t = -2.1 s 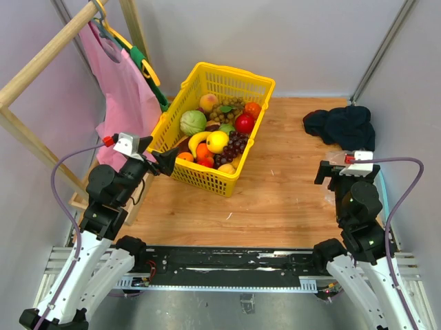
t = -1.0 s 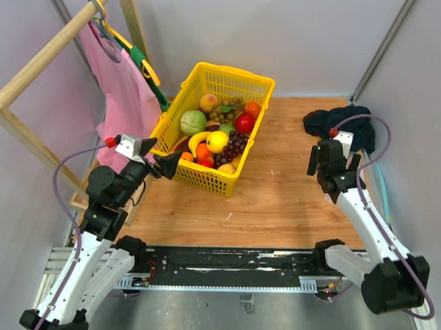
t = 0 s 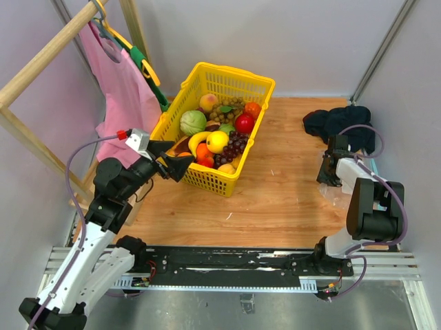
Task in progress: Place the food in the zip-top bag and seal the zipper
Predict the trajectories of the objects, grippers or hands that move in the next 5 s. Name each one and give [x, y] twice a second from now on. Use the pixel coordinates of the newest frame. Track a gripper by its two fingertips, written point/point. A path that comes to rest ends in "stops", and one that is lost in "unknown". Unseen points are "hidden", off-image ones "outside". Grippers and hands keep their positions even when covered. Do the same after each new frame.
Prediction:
clear zip-top bag: [355, 187] [323, 163] [291, 138] [267, 138] [247, 143] [247, 151] [248, 158] [246, 157] [245, 162] [247, 169] [250, 175]
robot's left gripper: [175, 143]/[194, 155] [190, 137]/[205, 144] [206, 137]/[221, 140] [220, 136]/[236, 139] [226, 140]/[236, 141] [237, 144]/[237, 144] [247, 158]/[247, 158] [241, 154]/[241, 154] [239, 166]/[239, 166] [241, 174]/[241, 174] [241, 177]/[241, 177]
robot's right gripper: [322, 182]/[327, 184] [312, 171]/[312, 171] [286, 163]/[287, 163] [260, 170]/[261, 169] [246, 176]/[246, 176] [249, 184]/[256, 171] [266, 179]/[280, 159] [257, 188]/[269, 166] [261, 156]/[275, 139] [261, 148]/[267, 131] [261, 150]/[264, 134]

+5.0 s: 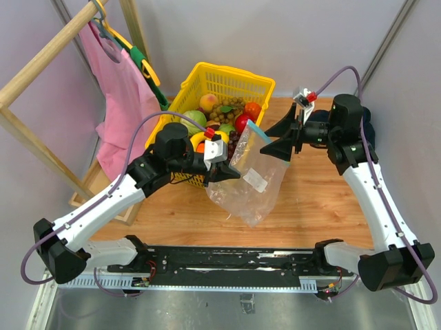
clear zip-top bag: [250, 175] [251, 179] [251, 182] [262, 179] [289, 176] [302, 175] [307, 175] [298, 174] [285, 172] [280, 175] [279, 179]
robot's left gripper: [241, 177]/[241, 177] [240, 179]/[240, 179] [238, 183]/[238, 183] [238, 173]/[238, 180] [236, 154]/[243, 168] [239, 147]/[249, 154] [245, 145]/[256, 148] [252, 152]/[262, 152] [256, 150]/[265, 150] [261, 149]/[267, 149] [264, 152]/[264, 152]
robot's right gripper: [261, 150]/[263, 135] [264, 162]/[264, 147] [264, 161]/[264, 149] [267, 158]/[268, 158] [298, 149]/[298, 149] [320, 149]/[320, 149] [297, 165]/[298, 165] [277, 160]/[278, 160] [265, 161]/[266, 160] [260, 159]/[262, 159] [259, 162]/[264, 160]

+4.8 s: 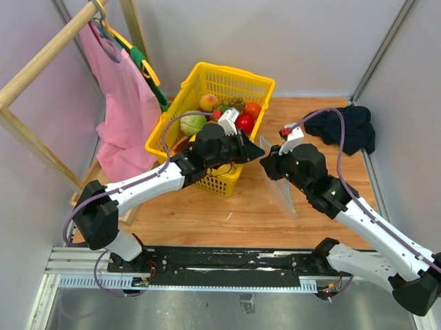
robot's left gripper: [264, 152]/[264, 152] [264, 152]/[264, 152] [265, 154]/[265, 154] [265, 154]/[265, 154] [265, 154]/[265, 154] [265, 155]/[268, 156] [267, 159]/[275, 160] [268, 162]/[268, 162] [258, 161]/[258, 161] [259, 162]/[260, 163] [273, 164]/[273, 164]
robot's right gripper: [261, 160]/[263, 159] [261, 161]/[272, 156] [268, 166]/[284, 160] [271, 172]/[287, 167] [287, 174]/[296, 172] [292, 168]/[293, 168] [281, 167]/[281, 167] [293, 165]/[294, 165] [313, 162]/[314, 162] [314, 165]/[315, 165] [302, 168]/[302, 168]

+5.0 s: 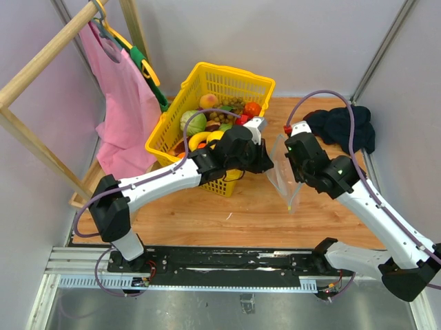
clear zip-top bag: [285, 173] [289, 177] [287, 173] [291, 169] [293, 171] stops
robot's left gripper: [273, 165]/[273, 165] [276, 165]/[276, 165] [273, 161]/[273, 161] [268, 163]/[268, 163] [264, 163]/[265, 163] [262, 159]/[273, 162] [218, 137]/[237, 138] [188, 120]/[211, 119] [202, 127]/[224, 130] [211, 140]/[230, 142] [211, 139]/[229, 141]
robot's right gripper: [301, 169]/[302, 168] [300, 178]/[308, 175] [301, 181]/[303, 181] [316, 172]/[317, 172] [322, 170]/[323, 170] [313, 172]/[314, 172] stops

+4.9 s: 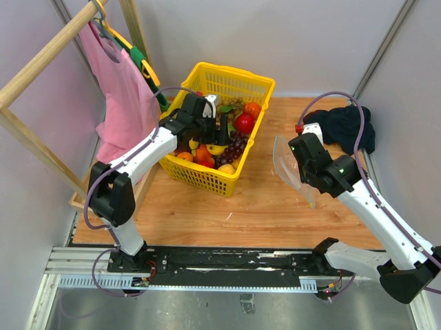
clear zip-top bag: [295, 169] [295, 169] [290, 168] [285, 168] [282, 169] [282, 172] [283, 173] [285, 174] [284, 175] [278, 172] [281, 171]
yellow apple: [216, 144] [211, 135] [234, 141] [255, 145] [265, 149] [267, 158] [271, 160] [274, 164] [284, 177] [279, 181] [284, 180]
robot's left gripper: [212, 140]/[230, 142] [203, 128]/[222, 131] [226, 131]/[243, 139] [252, 134]/[266, 147] [264, 139]/[277, 152] [266, 150]/[280, 162] [267, 151]/[283, 164] [269, 155]/[285, 167] [270, 156]/[287, 170] [260, 151]/[280, 165] [218, 142]/[241, 149]
robot's right gripper: [310, 171]/[311, 171] [309, 171]/[310, 171] [304, 172]/[305, 172] [296, 173]/[297, 173] [290, 174]/[291, 174] [287, 174]/[287, 174] [285, 173]/[285, 173] [287, 172]/[288, 172] [288, 172]/[288, 172] [290, 173]/[290, 173] [297, 172]/[297, 172]

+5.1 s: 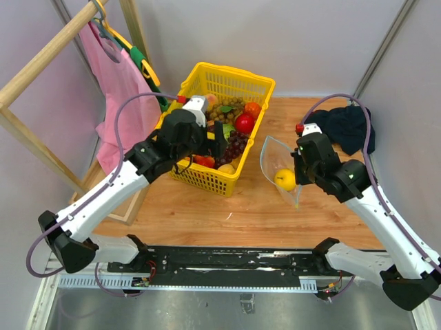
clear zip-top bag: [282, 171] [282, 171] [281, 171] [281, 171] [282, 170] [282, 170] [282, 169] [282, 169] [282, 173] [282, 178] [282, 179]
yellow apple: [285, 179] [285, 179] [285, 178] [285, 178] [285, 177] [287, 177] [287, 178] [286, 178] [288, 181] [291, 185] [295, 190]
orange-green mango: hidden [185, 159] [185, 159] [184, 158] [183, 148] [198, 137] [240, 146] [266, 164] [270, 166] [272, 168] [277, 174]
robot's left gripper: [202, 138]/[227, 143] [178, 148]/[200, 151] [175, 156]/[194, 160] [177, 159]/[192, 162] [173, 144]/[190, 146] [185, 131]/[201, 133] [230, 142]/[243, 148] [256, 159]/[269, 165] [262, 156]/[277, 161] [261, 161]/[278, 167] [260, 160]/[280, 166]

